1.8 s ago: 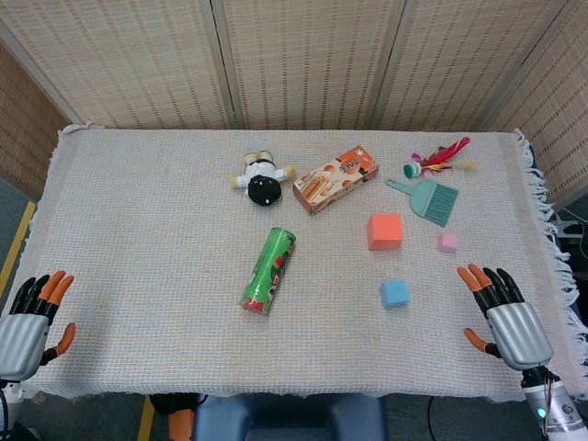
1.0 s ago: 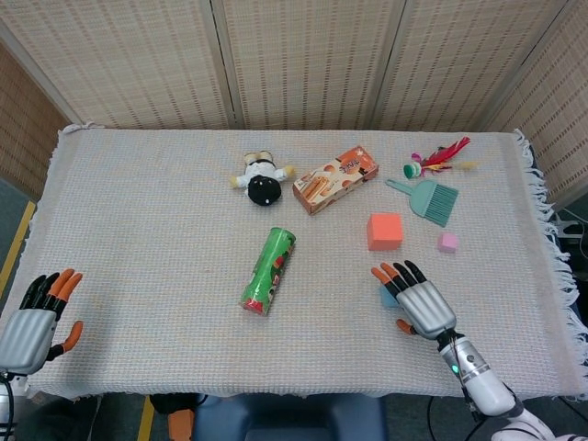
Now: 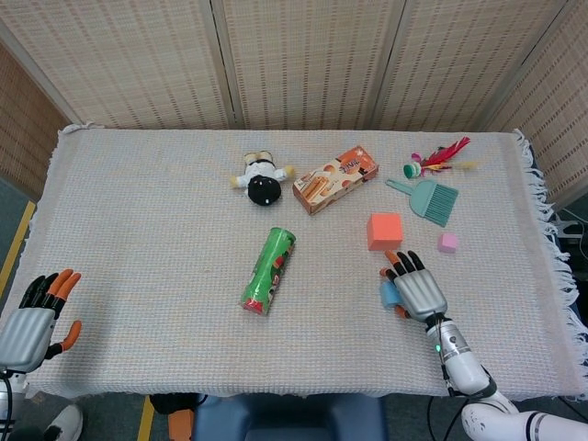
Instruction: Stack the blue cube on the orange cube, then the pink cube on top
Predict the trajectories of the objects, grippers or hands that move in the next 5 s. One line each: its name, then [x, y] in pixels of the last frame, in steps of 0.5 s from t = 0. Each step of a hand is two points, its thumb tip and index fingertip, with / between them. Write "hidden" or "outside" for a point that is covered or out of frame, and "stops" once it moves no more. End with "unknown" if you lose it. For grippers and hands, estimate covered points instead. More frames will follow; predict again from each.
blue cube: [393, 294] [395, 291] [391, 257] [391, 231] [393, 223] stops
left hand: [78, 322]/[79, 275] [79, 323]/[80, 276] [82, 323]/[85, 277] [84, 323]/[86, 277] [83, 323]/[85, 275] [84, 322]/[87, 275] [84, 322]/[88, 276] stops
right hand: [397, 308]/[381, 273] [397, 304]/[387, 277] [394, 270]/[382, 242] [394, 243]/[381, 216] [395, 235]/[384, 208] [392, 236]/[383, 209] [393, 237]/[385, 209] [404, 235]/[396, 192] [450, 251]/[448, 209] [452, 256]/[454, 232] [442, 254]/[445, 233]

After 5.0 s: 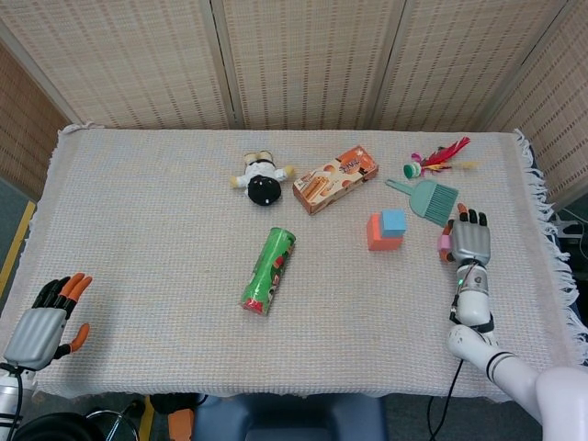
pink cube: [447, 243] [445, 236] [437, 227] [411, 222] [397, 218] stops
right hand: [442, 254]/[445, 233] [440, 246]/[443, 226] [432, 236]/[434, 217] [407, 232]/[408, 212] [394, 228]/[393, 208] stops

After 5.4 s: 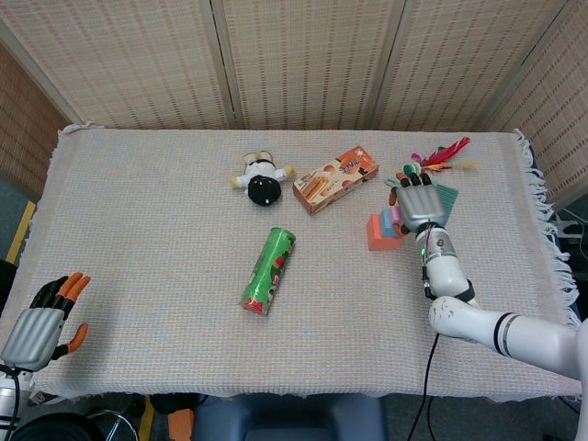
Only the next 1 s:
right hand: [395, 226]/[391, 204] [400, 227]/[394, 182] [432, 269]/[426, 210]

